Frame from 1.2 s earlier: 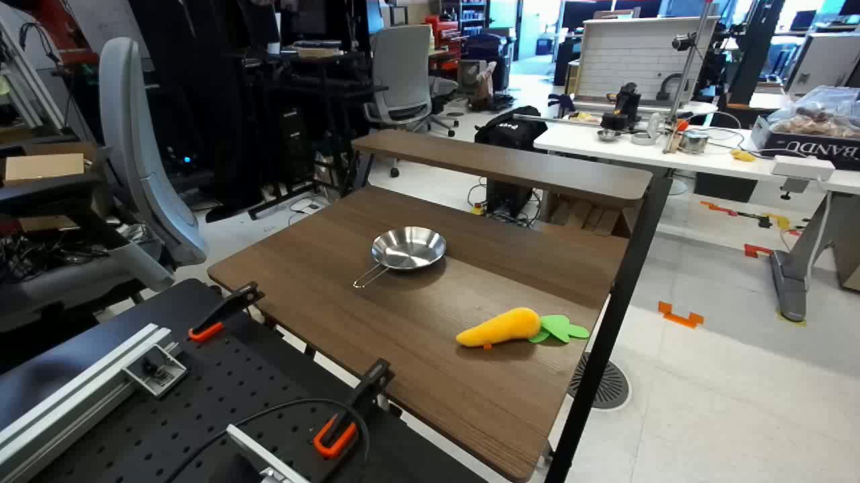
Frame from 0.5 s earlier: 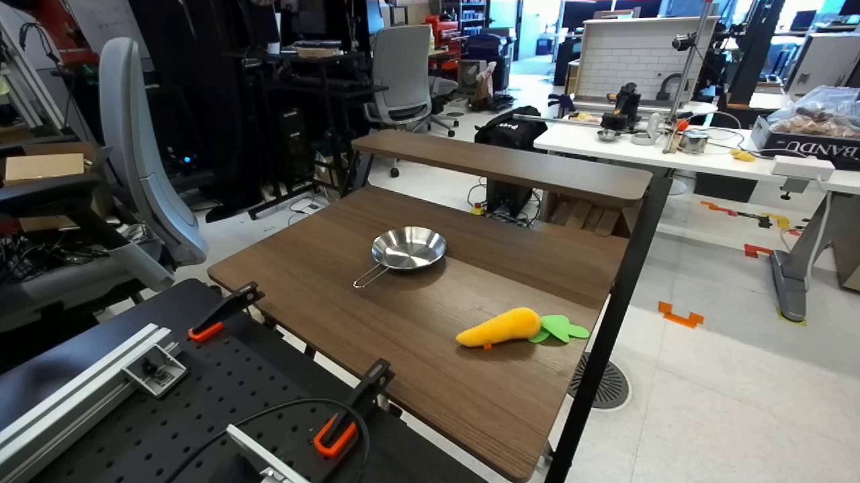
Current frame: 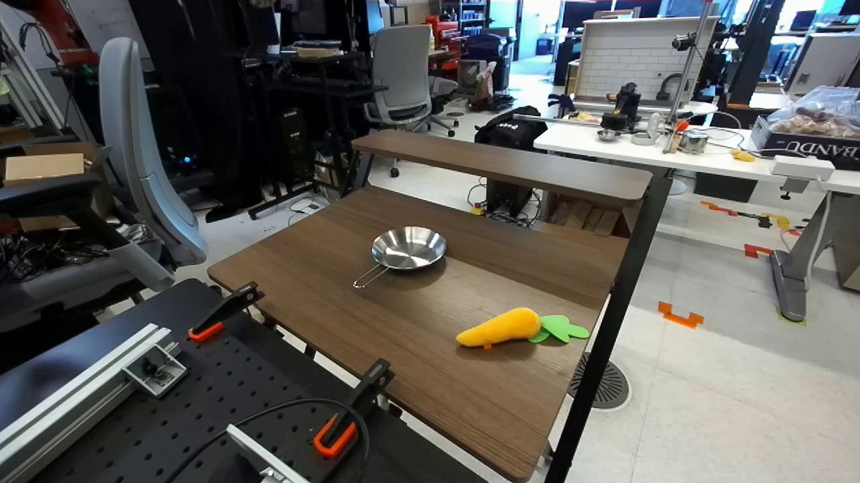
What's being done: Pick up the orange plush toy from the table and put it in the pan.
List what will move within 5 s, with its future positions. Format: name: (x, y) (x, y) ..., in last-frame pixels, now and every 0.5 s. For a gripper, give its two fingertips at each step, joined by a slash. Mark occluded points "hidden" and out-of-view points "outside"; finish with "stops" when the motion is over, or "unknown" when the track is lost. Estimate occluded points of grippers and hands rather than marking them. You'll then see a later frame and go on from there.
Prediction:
orange plush carrot: (517, 327) (517, 327) (517, 327) (517, 327) (517, 327) (517, 327) (517, 327) (517, 327) (517, 329) (502, 309) (483, 285)
gripper: (266, 41)/(213, 39) (270, 104)/(219, 92) (312, 195)/(262, 175) (377, 277)/(331, 241) (441, 332)/(397, 281) (493, 336)/(453, 280) (521, 339)/(484, 283) (521, 348)/(487, 298) (509, 347)/(480, 305) (500, 334)/(487, 318) (484, 301)/(479, 297)

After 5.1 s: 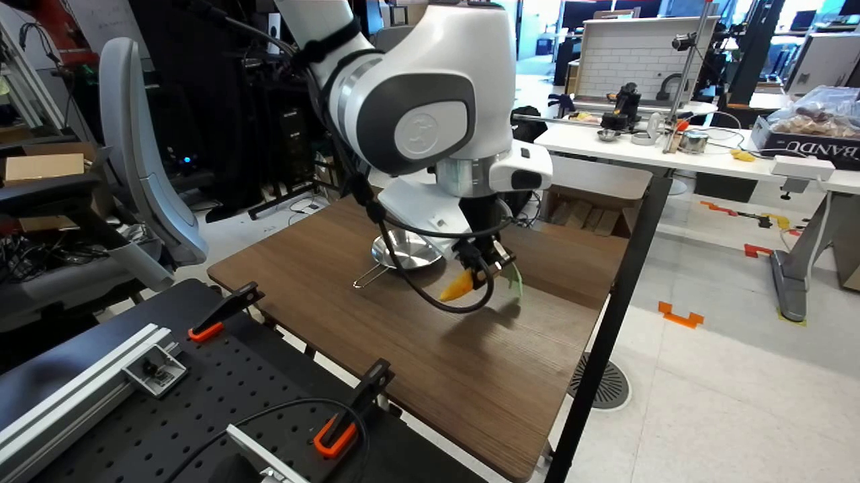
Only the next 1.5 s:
orange plush carrot: (478, 279) (442, 234) (414, 214) (407, 234)
gripper: (476, 287)/(471, 284) (440, 234)/(435, 232) (415, 219)/(409, 216) (412, 224)/(386, 212)

